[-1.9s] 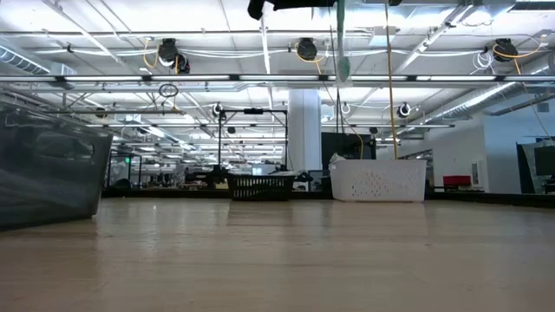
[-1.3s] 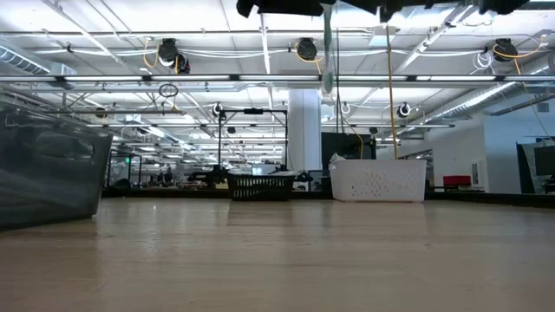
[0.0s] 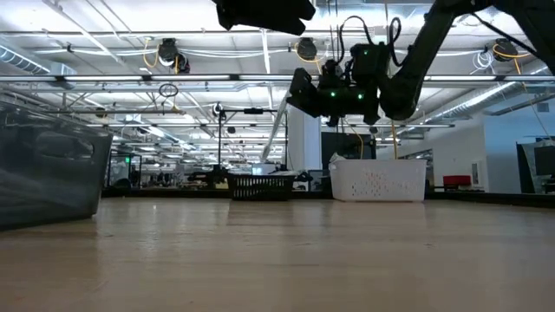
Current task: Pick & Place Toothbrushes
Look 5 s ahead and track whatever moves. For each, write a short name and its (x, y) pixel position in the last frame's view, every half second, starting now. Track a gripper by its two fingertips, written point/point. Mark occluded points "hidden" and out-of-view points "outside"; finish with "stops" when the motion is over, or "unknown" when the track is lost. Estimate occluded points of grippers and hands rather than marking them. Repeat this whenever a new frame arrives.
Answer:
pale green toothbrush: (277, 126) (273, 146) (269, 153) (268, 154) (267, 156) (267, 158) (266, 165) (265, 172) hidden hidden hidden
robot's left gripper: (305, 28)/(313, 14) (302, 34)/(309, 21) (300, 37)/(308, 23) stops
robot's right gripper: (290, 100)/(290, 100) (288, 122)/(288, 122) (284, 129)/(284, 129) (281, 133)/(281, 133) (278, 134)/(281, 136) (275, 134)/(282, 139) (275, 149)/(283, 153) (270, 159)/(282, 165) (268, 166)/(282, 173) (270, 152)/(285, 159) (272, 153)/(287, 160)

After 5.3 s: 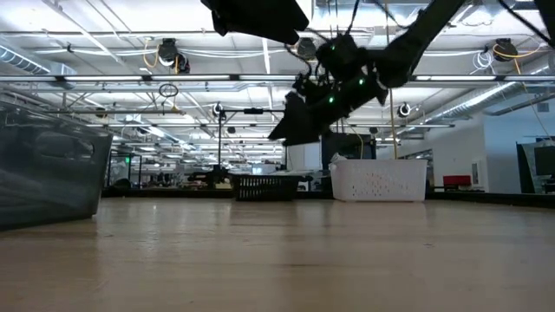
robot's left gripper: (298, 39)/(306, 26) (299, 45)/(308, 35) (274, 49)/(282, 43) (212, 66)/(217, 59) (168, 95)/(170, 86) (157, 106)/(159, 99) (156, 111)/(158, 104) stops
robot's right gripper: (271, 140)/(285, 146) (311, 78)/(314, 90) (387, 46)/(377, 63) (419, 65)/(403, 80) (426, 84)/(411, 95) (436, 86)/(419, 97) (437, 102)/(420, 112) (436, 96)/(420, 107) (427, 72)/(419, 86) (422, 79)/(418, 91) (422, 81)/(418, 93)

